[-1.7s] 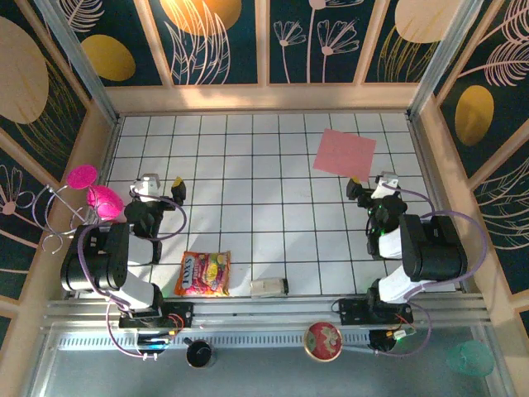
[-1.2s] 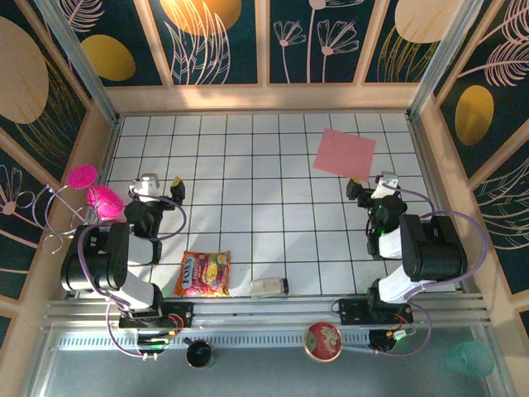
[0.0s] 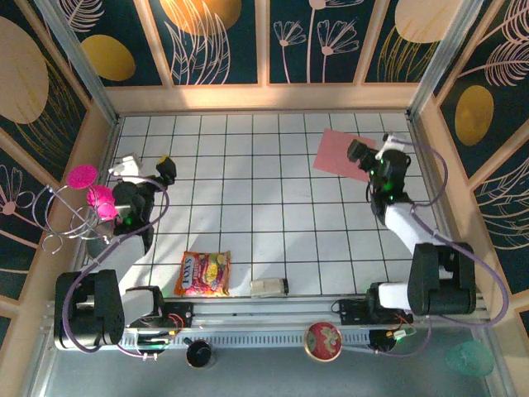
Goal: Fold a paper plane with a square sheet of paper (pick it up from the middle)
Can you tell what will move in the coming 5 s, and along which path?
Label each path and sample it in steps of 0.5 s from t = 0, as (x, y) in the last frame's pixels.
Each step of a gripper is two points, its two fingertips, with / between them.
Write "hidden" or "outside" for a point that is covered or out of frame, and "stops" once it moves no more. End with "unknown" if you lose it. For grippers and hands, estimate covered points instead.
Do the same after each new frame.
pink square sheet of paper: (345, 155) (345, 155) (345, 155) (345, 155) (337, 156) (281, 198) (277, 203) (277, 203) (277, 203) (277, 203) (272, 201)
robot's left gripper: (137, 164)/(164, 156) (174, 170)/(195, 162) (217, 176)/(238, 170) (220, 186)/(241, 178) (219, 188)/(240, 180) (216, 187)/(237, 177) (224, 185)/(240, 176) (253, 190)/(265, 184) (256, 196)/(262, 193) stops
robot's right gripper: (357, 141)/(384, 150) (339, 150)/(359, 162) (332, 143)/(348, 155) (331, 144)/(346, 155) (321, 151)/(337, 161) (265, 196)/(283, 204) (287, 166)/(301, 178) (294, 187)/(305, 194) (295, 195)/(301, 199) (295, 200)/(300, 203) (291, 198)/(296, 201)

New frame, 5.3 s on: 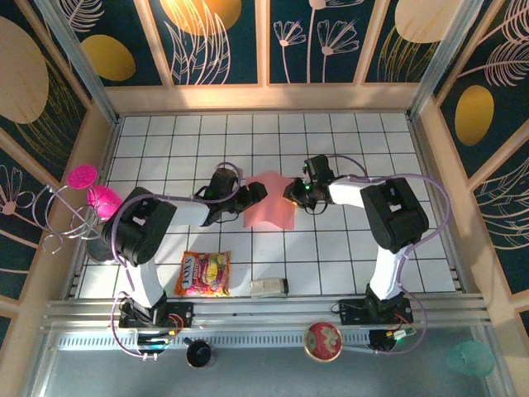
pink square sheet of paper: (269, 199) (265, 196) (260, 192) (267, 177) (276, 172) (276, 172) (275, 176) (276, 181) (274, 188) (267, 198) (266, 199)
robot's left gripper: (252, 201)/(265, 193) (252, 202)/(265, 194) (252, 202)/(259, 198) (264, 174)/(269, 172) (273, 170)/(276, 168) (267, 171)/(270, 169) (265, 174)/(269, 171) (236, 182)/(250, 169) (232, 188)/(247, 176) (241, 204)/(255, 195) (247, 202)/(260, 195)
robot's right gripper: (284, 197)/(289, 200) (270, 196)/(274, 198) (276, 189)/(280, 193) (287, 170)/(295, 178) (282, 167)/(286, 174) (284, 170)/(286, 174) (286, 173)/(286, 173) (298, 156)/(298, 156) (265, 181)/(265, 181) (271, 194)/(271, 194) (268, 194)/(268, 194)

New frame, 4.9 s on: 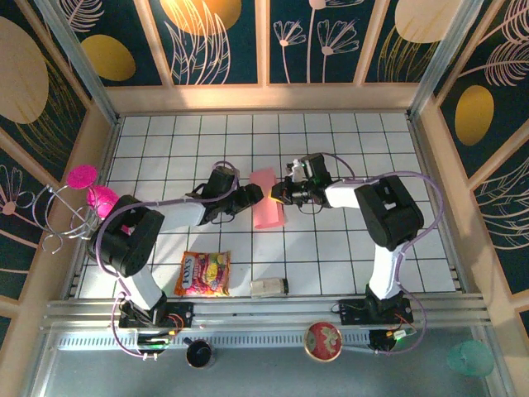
robot's left gripper: (247, 203)/(260, 195) (249, 203)/(259, 198) (248, 204)/(257, 200) (248, 205)/(259, 202) (247, 205)/(260, 202) (247, 205)/(261, 203) (247, 205)/(261, 203) (247, 205)/(261, 203) (247, 205)/(261, 203) (247, 204)/(262, 202) (242, 192)/(254, 189)
robot's right gripper: (269, 195)/(269, 195) (268, 196)/(268, 196) (285, 178)/(291, 181) (288, 182)/(294, 184) (287, 184)/(293, 187) (285, 189)/(288, 191) (280, 194)/(282, 195) (274, 196)/(275, 196) stops

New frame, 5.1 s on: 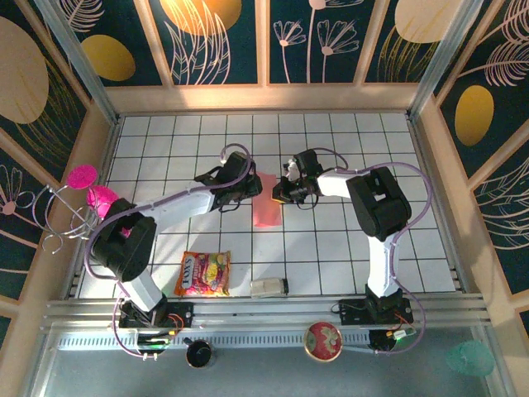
robot's left gripper: (246, 188)/(256, 185) (263, 192)/(263, 192) (266, 198)/(266, 198) (262, 200)/(262, 200) (246, 203)/(246, 203) (264, 190)/(264, 190) (251, 196)/(251, 196) (257, 187)/(257, 187) (258, 188)/(258, 188) (234, 180)/(234, 180) (258, 179)/(258, 179)

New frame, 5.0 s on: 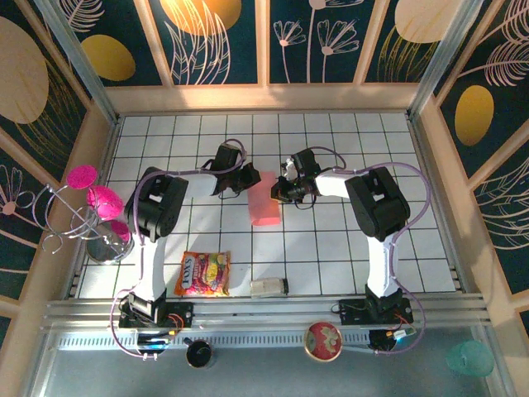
robot's left gripper: (258, 179)/(258, 179) (237, 171)/(237, 171) (255, 174)/(255, 174) (251, 175)/(251, 175) (233, 168)/(233, 168) (256, 200)/(256, 200) (253, 208)/(253, 208) (255, 203)/(255, 203) (257, 215)/(257, 215) (252, 224)/(252, 224) (254, 211)/(254, 211)

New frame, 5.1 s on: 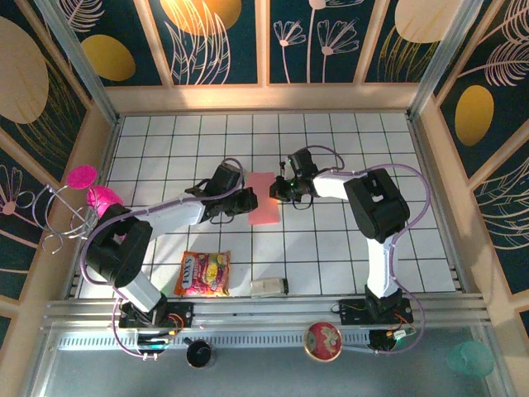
robot's left gripper: (254, 203)/(255, 203) (254, 198)/(258, 196) (255, 193)/(260, 190) (255, 194)/(259, 192) (255, 194)/(259, 192) (257, 189)/(261, 187) (255, 191)/(257, 189) stops
robot's right gripper: (271, 196)/(271, 196) (281, 196)/(287, 199) (281, 204)/(288, 209) (279, 215)/(284, 219) (275, 212)/(278, 215) (280, 219)/(280, 220) (281, 222)/(281, 222) (271, 208)/(271, 208) (264, 207)/(264, 207) stops

